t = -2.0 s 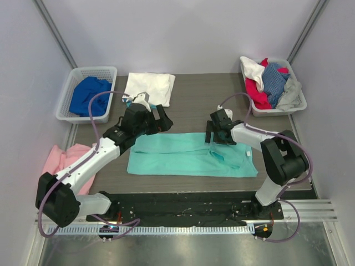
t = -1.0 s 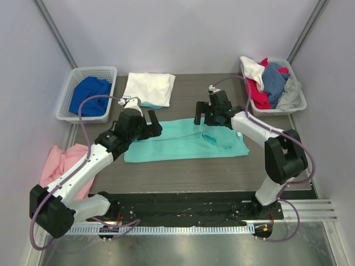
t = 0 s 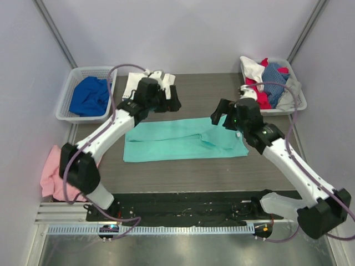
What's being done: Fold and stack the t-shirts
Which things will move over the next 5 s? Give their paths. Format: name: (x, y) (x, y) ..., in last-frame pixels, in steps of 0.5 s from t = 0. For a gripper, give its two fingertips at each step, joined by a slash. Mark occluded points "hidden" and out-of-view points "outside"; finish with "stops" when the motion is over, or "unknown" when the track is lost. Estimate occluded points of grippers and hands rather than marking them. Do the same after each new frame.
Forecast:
teal t-shirt: (187, 140) (187, 140) (188, 141) (189, 143) (188, 135) (181, 121) (182, 119) (185, 121) (184, 121) (183, 121) (187, 124)
robot's left gripper: (163, 106)/(181, 105) (193, 113)/(205, 116) (208, 117)/(218, 121) (220, 127)/(220, 127) (217, 123)/(218, 123) (182, 87)/(185, 80) (192, 89)/(200, 80) (165, 80)/(182, 77) (146, 104)/(164, 102) (137, 108)/(156, 106) (135, 113)/(155, 111)
robot's right gripper: (212, 116)/(231, 120) (224, 122)/(244, 128) (225, 126)/(245, 132) (226, 126)/(245, 132) (226, 126)/(246, 132) (225, 129)/(245, 134) (219, 136)/(239, 141) (212, 141)/(230, 147) (183, 155)/(200, 159) (161, 151)/(175, 156) (175, 157)/(176, 157)

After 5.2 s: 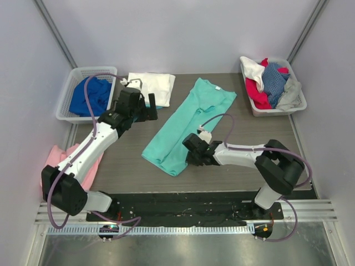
teal t-shirt: (190, 126) (201, 133) (204, 136) (205, 136) (206, 136) stops
robot's left gripper: (137, 114)/(156, 112) (148, 129)/(167, 130) (160, 154)/(179, 157) (169, 171)/(187, 175) (173, 174)/(190, 178) (176, 177)/(191, 181) (176, 180)/(191, 184) (177, 180)/(190, 183) (177, 180)/(190, 183) (184, 182)/(185, 182) (185, 179)/(186, 179)
robot's right gripper: (188, 161)/(188, 161) (216, 165)/(216, 165) (218, 159)/(238, 162) (223, 152)/(242, 160) (221, 171)/(236, 179) (214, 182)/(222, 186) (217, 181)/(228, 187) (219, 182)/(229, 188) (217, 182)/(221, 185) (220, 185)/(220, 185) (222, 182)/(222, 182)

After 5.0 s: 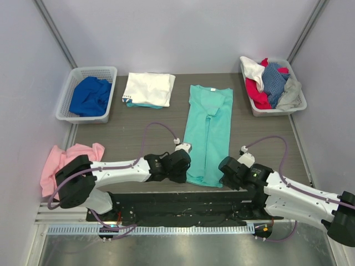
teal t-shirt: (209, 136) (209, 129) (209, 121) (207, 119) (207, 117) (208, 116) stops
robot's left gripper: (185, 178)/(186, 179) (196, 161)/(197, 161) (195, 131)/(196, 131) (194, 122)/(194, 122) (196, 118)/(196, 118) (194, 115)/(194, 115) (183, 104)/(199, 105) (168, 127)/(185, 127) (172, 134)/(188, 133) (180, 132)/(191, 131) (184, 132)/(190, 132)
robot's right gripper: (222, 181)/(222, 181) (220, 164)/(220, 165) (226, 137)/(226, 137) (221, 123)/(221, 123) (223, 122)/(223, 122) (225, 118)/(225, 118) (227, 106)/(242, 116) (227, 123)/(243, 133) (222, 139)/(236, 148) (221, 139)/(232, 146) (221, 139)/(229, 145)

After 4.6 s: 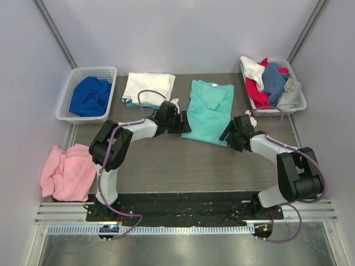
teal t-shirt: (209, 113) (208, 113) (205, 115) (194, 125) (187, 145) (177, 145) (169, 133) (169, 126) (170, 122) stops
robot's left gripper: (181, 131)/(191, 131) (184, 132)/(190, 132) (185, 138)/(185, 138) (178, 151)/(178, 151) (171, 172)/(171, 172) (161, 171)/(161, 171) (154, 156)/(154, 156) (153, 137)/(153, 137) (154, 125)/(154, 124) (149, 121)/(149, 121) (150, 118)/(150, 118)
robot's right gripper: (221, 139)/(232, 146) (221, 140)/(229, 145) (223, 143)/(223, 143) (220, 146)/(220, 146) (211, 164)/(211, 164) (208, 164)/(208, 164) (195, 144)/(196, 144) (190, 125)/(190, 125) (186, 109)/(186, 109) (178, 100)/(178, 100) (176, 100)/(177, 100)

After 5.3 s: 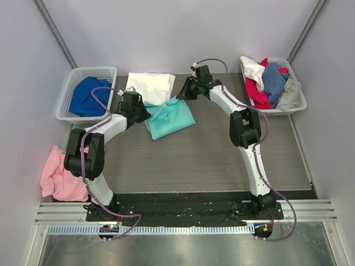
robot's left gripper: (149, 115)/(150, 115) (149, 113)/(149, 113) (135, 114)/(146, 106) (135, 105)/(147, 97) (162, 111)/(174, 106) (167, 107)/(176, 101) (156, 100)/(162, 93) (150, 87)/(158, 81) (155, 115)/(164, 109) (155, 120)/(165, 114) (155, 123)/(165, 117)
robot's right gripper: (177, 98)/(177, 98) (176, 99)/(176, 99) (174, 90)/(183, 94) (190, 97)/(199, 102) (190, 102)/(200, 107) (191, 108)/(200, 113) (190, 108)/(200, 112) (180, 86)/(190, 89) (161, 105)/(168, 109) (159, 96)/(164, 100) (165, 90)/(169, 94)

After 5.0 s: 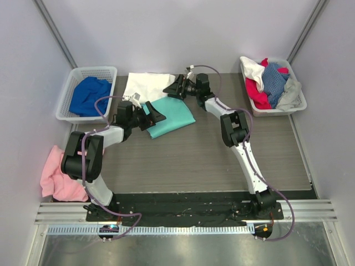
teal t-shirt: (167, 115) (167, 115) (167, 116) (165, 117) (165, 117) (166, 117) (167, 117) (169, 117) (181, 119) (179, 110) (179, 104)
robot's left gripper: (155, 123)/(165, 117) (153, 121)/(164, 114) (148, 122)/(161, 115) (137, 122)/(152, 115) (133, 128)/(147, 120) (135, 122)/(149, 114) (142, 118)/(153, 112) (150, 118)/(151, 117) (161, 116)/(161, 116) (167, 100)/(167, 100) (173, 88)/(174, 88)
robot's right gripper: (164, 91)/(168, 95) (189, 92)/(197, 99) (188, 102)/(198, 107) (184, 108)/(196, 111) (161, 111)/(173, 110) (166, 117)/(178, 116) (166, 116)/(179, 116) (167, 115)/(180, 115) (179, 113)/(193, 115) (193, 109)/(208, 111) (193, 116)/(208, 119)

